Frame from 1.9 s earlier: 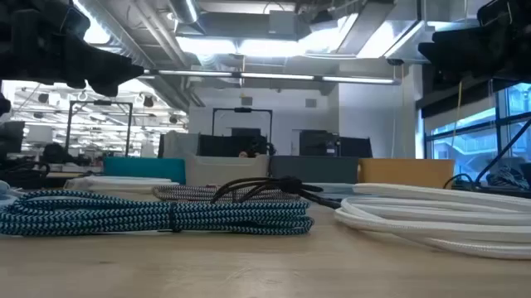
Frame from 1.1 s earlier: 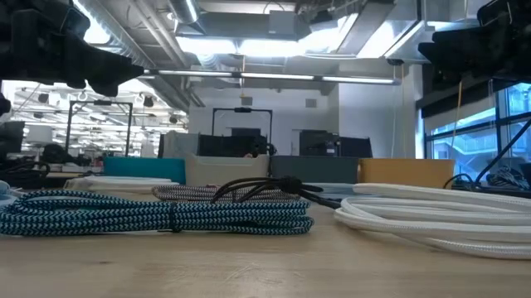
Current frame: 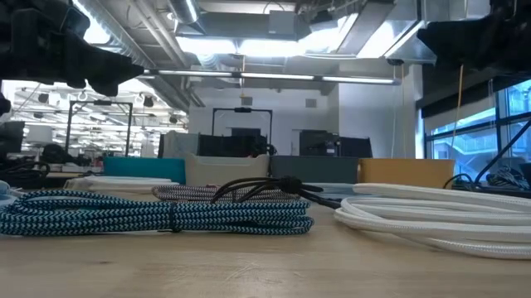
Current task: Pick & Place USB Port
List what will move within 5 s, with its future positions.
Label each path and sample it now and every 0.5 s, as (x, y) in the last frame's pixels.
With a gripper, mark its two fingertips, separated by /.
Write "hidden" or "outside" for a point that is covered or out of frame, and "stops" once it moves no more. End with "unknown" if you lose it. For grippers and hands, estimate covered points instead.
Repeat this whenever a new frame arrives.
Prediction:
robot's left gripper: (143, 71)/(133, 64) (146, 64)/(139, 55) (148, 58)/(145, 49) (148, 58)/(145, 50) (154, 68)/(150, 59) (169, 71)/(167, 66) (171, 45)/(170, 39) stops
robot's right gripper: (427, 27)/(417, 34) (443, 6)/(427, 22) outside/(429, 2) (410, 56)/(405, 63) (396, 69)/(391, 75) (351, 84)/(347, 88) (337, 95)/(336, 98) (350, 133)/(349, 134) (357, 158)/(356, 157) (358, 188)/(355, 187) (356, 197)/(355, 196)

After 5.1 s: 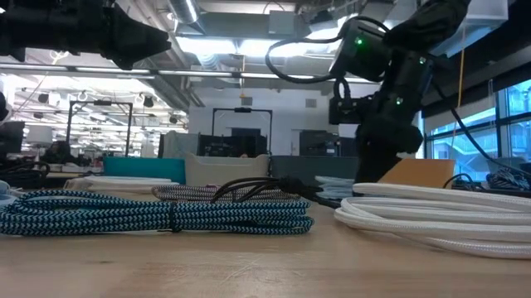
light blue coiled cable: (358, 188) (392, 154) (400, 85) (400, 103) (401, 121) (402, 138) (407, 162) (410, 166) (410, 166) (412, 167) (414, 168)
robot's left gripper: (172, 45)/(170, 38) (172, 46)/(170, 39) (172, 46)/(170, 39) (172, 46)/(170, 38) (171, 53)/(170, 47) (171, 56)/(169, 50) (171, 55)/(168, 47) stops
robot's right gripper: (356, 195)/(356, 195) (379, 130)/(379, 130) (389, 58)/(389, 58) (387, 68)/(388, 69) (380, 98)/(381, 99) (379, 120)/(379, 120) (390, 152)/(391, 152) (389, 149)/(392, 151) (393, 146)/(397, 148) (396, 152)/(400, 153) (405, 155)/(405, 155)

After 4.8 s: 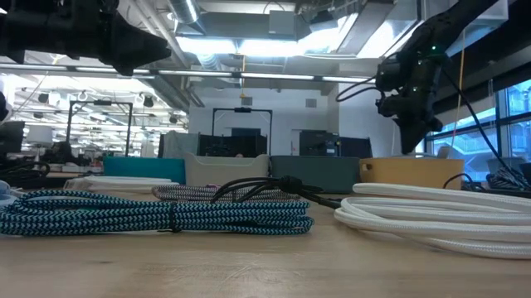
robot's right gripper: (404, 154)/(405, 155) (406, 151)/(406, 151) (407, 134)/(407, 134) (403, 154)/(406, 155) (403, 157)/(405, 157) (401, 157)/(403, 156) (402, 157)/(404, 156) (404, 157)/(405, 155) (405, 157)/(406, 156) (408, 160)/(408, 160) (415, 157)/(415, 157)

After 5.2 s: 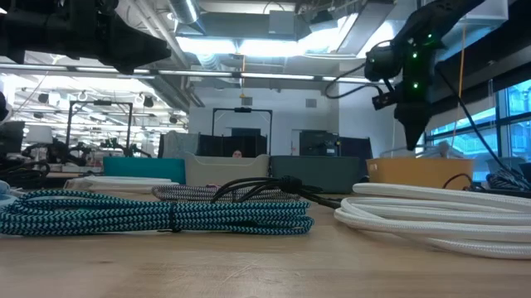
light blue coiled cable: (421, 160) (430, 159) (429, 163) (429, 163) (429, 163) (427, 163) (415, 165) (409, 166) stops
robot's left gripper: (171, 53)/(168, 47) (171, 53)/(168, 47) (171, 53)/(168, 47) (171, 56)/(168, 49) (171, 55)/(168, 48) (171, 53)/(168, 48) (171, 49)/(169, 44) (171, 49)/(168, 44) (171, 49)/(168, 44) (170, 62)/(167, 57) (151, 104)/(146, 100)
robot's right gripper: (409, 150)/(409, 150) (417, 148)/(417, 149) (413, 138)/(415, 139) (426, 117)/(427, 125) (453, 177)/(453, 176) (450, 176)/(450, 176) (418, 173)/(418, 173) (414, 171)/(414, 171) (403, 136)/(403, 136) (364, 20)/(364, 20) (347, 69)/(345, 72)

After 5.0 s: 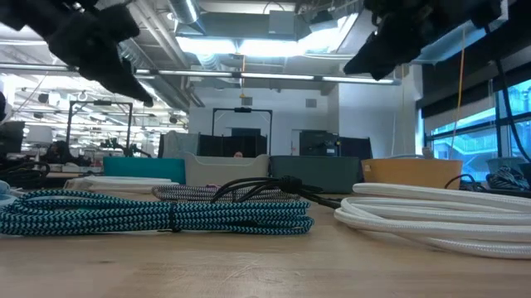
red coiled cable: (209, 190) (209, 190) (209, 190) (209, 190) (209, 190) (211, 180) (221, 135) (231, 89) (231, 130) hidden hidden
robot's left gripper: (151, 104)/(146, 100) (138, 155)/(131, 155) (125, 186)/(122, 190) (156, 142)/(153, 137) (190, 159)/(194, 152) (201, 203)/(207, 202) (217, 147)/(217, 147) (228, 92)/(228, 92) (225, 131)/(225, 131) (223, 177)/(223, 177) (223, 174)/(221, 177)

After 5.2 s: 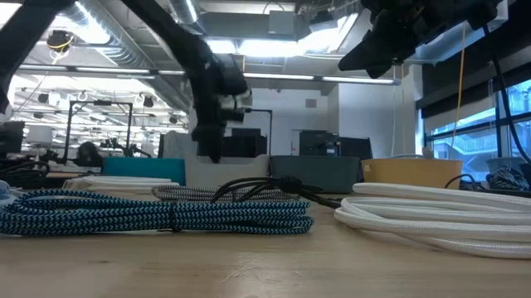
black coiled cable: (17, 175) (17, 175) (17, 175) (17, 175) (17, 175) (17, 175) (16, 176) (22, 170) (87, 116) (226, 57) (269, 46)
robot's left gripper: (219, 156)/(217, 160) (220, 69)/(215, 60) (154, 66)/(140, 51) (80, 130)/(66, 125) (42, 154)/(31, 155) (36, 152)/(31, 155) (12, 171)/(7, 177) (0, 187)/outside (124, 113)/(124, 113) (259, 21)/(259, 21) (284, 23)/(284, 23)
robot's right gripper: (342, 65)/(340, 68) (345, 71)/(343, 73) (345, 71)/(343, 74) (344, 66)/(342, 69) (343, 65)/(341, 68) (343, 65)/(341, 68) (343, 65)/(341, 68) (341, 63)/(340, 66) (341, 63)/(340, 66) (336, 52)/(334, 55) (328, 31)/(323, 42)

